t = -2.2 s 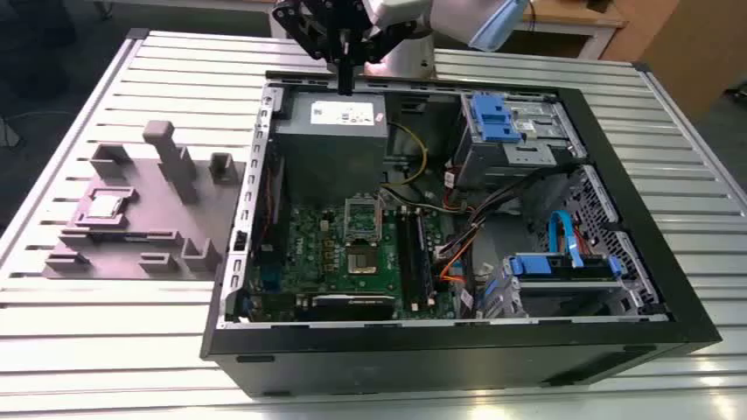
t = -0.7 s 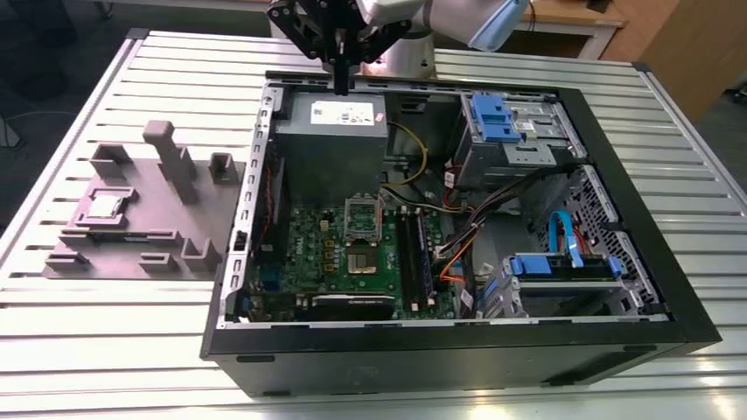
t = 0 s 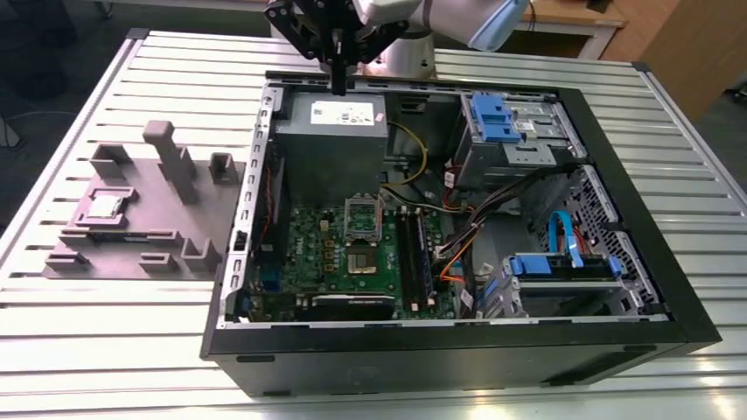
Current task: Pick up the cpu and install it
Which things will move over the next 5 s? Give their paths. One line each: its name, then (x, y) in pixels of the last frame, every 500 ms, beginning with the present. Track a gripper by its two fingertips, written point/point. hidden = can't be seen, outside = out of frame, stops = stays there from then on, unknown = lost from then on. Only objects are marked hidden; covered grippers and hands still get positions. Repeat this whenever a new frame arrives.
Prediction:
gripper: (341, 92)/(341, 92) (336, 93)/(336, 93) (333, 93)/(333, 93) (332, 93)/(332, 93) (331, 93)/(331, 93) (328, 93)/(328, 93) (324, 93)/(324, 93) (320, 93)/(320, 93) stops

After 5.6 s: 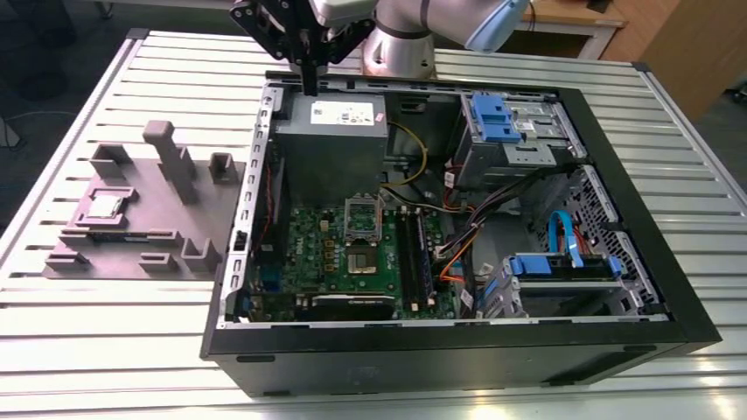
gripper: (313, 93)/(313, 93) (309, 93)/(309, 93) (305, 93)/(305, 93) (304, 93)/(303, 93) (304, 93)/(303, 93) (302, 93)/(302, 93) (298, 93)/(298, 93) stops

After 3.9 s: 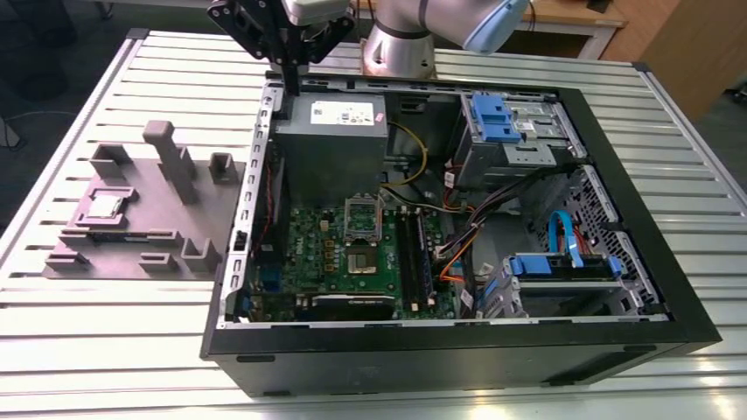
gripper: (295, 93)/(295, 93) (295, 93)/(295, 93) (294, 93)/(294, 93) (284, 93)/(284, 93) (283, 93)/(282, 92) stops

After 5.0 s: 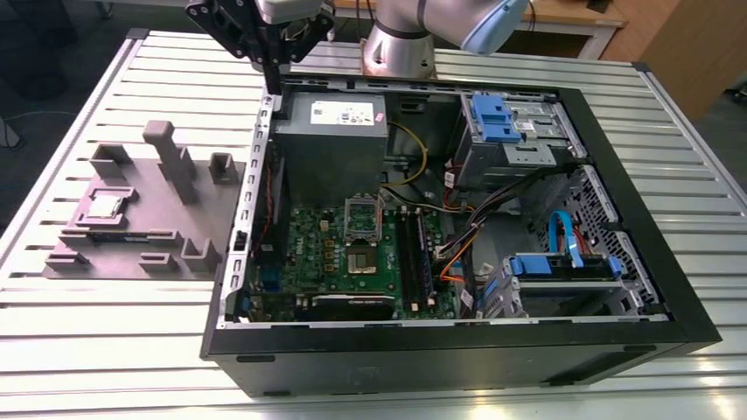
gripper: (278, 92)/(277, 92) (274, 92)/(274, 92) (271, 92)/(271, 92) (270, 92)/(269, 92) (268, 92)/(268, 92) (266, 92)/(266, 92) stops

